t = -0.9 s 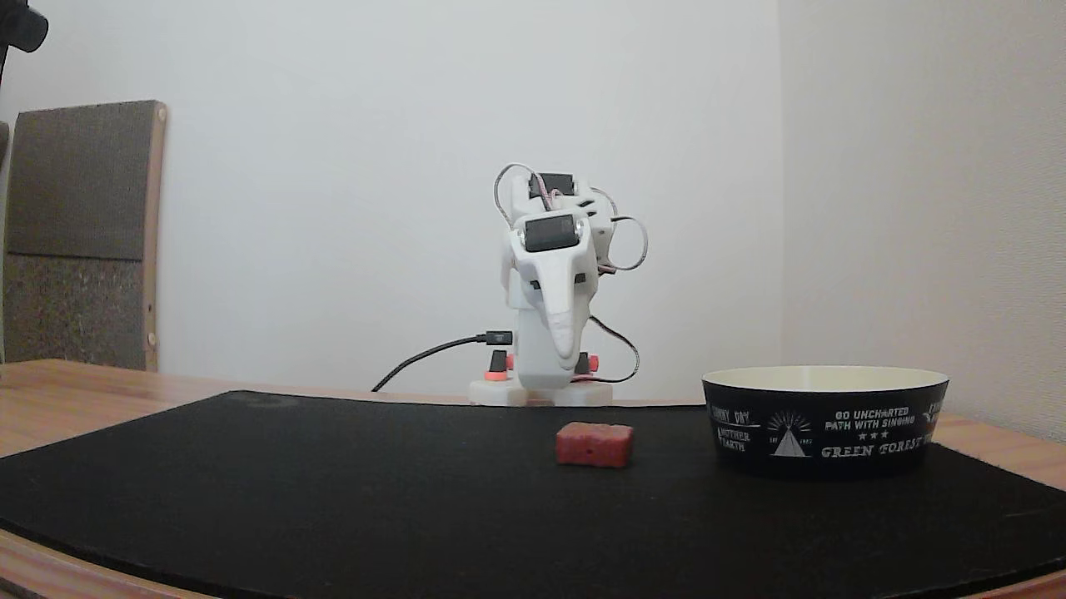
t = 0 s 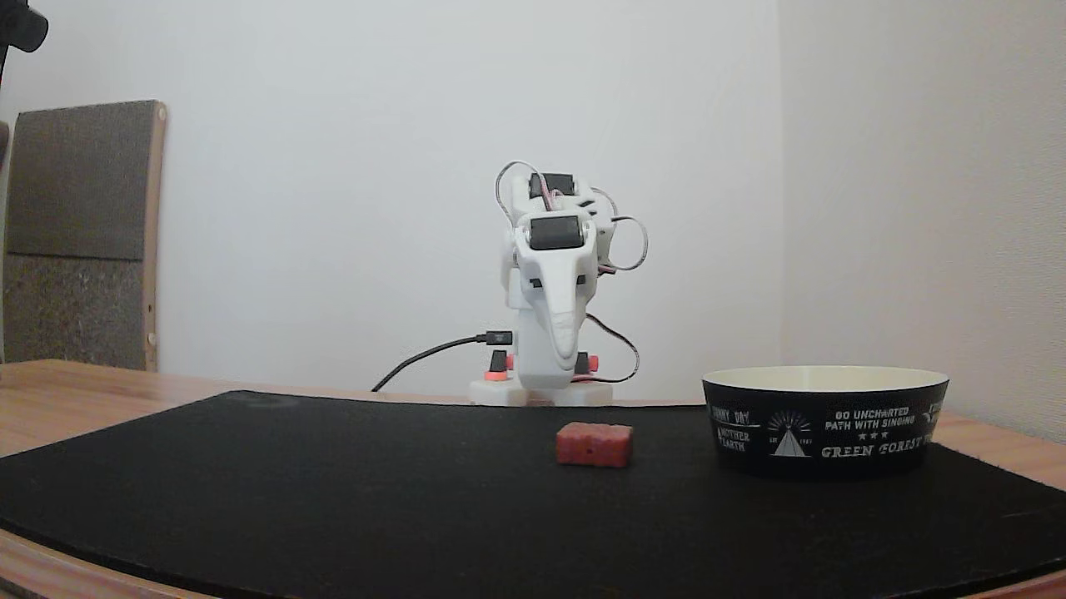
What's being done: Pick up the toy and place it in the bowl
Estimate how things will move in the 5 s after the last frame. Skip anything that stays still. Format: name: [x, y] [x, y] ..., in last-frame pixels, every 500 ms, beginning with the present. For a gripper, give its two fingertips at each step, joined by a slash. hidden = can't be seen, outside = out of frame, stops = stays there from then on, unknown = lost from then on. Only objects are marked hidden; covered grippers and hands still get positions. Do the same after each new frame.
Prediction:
red toy block: [595, 444] [595, 444] [595, 444] [595, 444] [595, 444] [608, 428] [678, 344] [747, 260] hidden hidden hidden
white robot gripper: [565, 354]/[566, 366] [565, 354]/[566, 366] [538, 285]/[550, 366] [503, 334]/[548, 369] [528, 407]/[578, 412] [566, 447]/[613, 430] [655, 354]/[672, 353] [743, 260]/[731, 275] [786, 267]/[755, 313] [741, 299]/[714, 346] [645, 332]/[634, 358]

